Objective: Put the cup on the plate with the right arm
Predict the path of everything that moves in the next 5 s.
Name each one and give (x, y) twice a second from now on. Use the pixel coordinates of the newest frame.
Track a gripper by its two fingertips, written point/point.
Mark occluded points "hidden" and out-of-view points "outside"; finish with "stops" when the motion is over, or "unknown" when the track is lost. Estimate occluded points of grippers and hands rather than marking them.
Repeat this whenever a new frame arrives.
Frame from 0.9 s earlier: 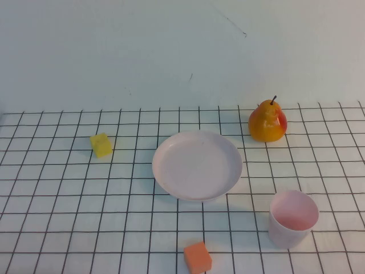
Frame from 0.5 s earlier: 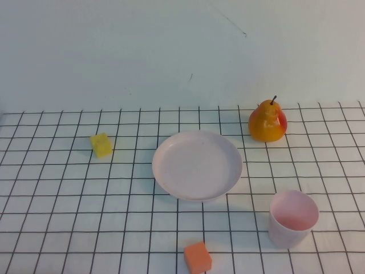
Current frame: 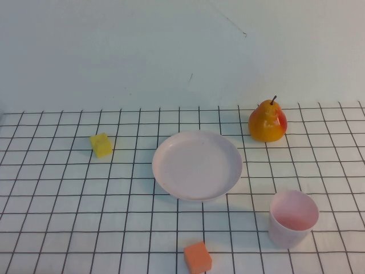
pink cup: (293, 219) (293, 219) (293, 219) (293, 219) (293, 219) (293, 219) (278, 188) (207, 147) (202, 151) stops
robot's right gripper: outside outside outside outside (329, 171)/(329, 171) (300, 204)/(310, 184) (285, 175)/(286, 174) (213, 132)/(214, 131) (206, 143)/(212, 134) (234, 52)/(238, 45) outside

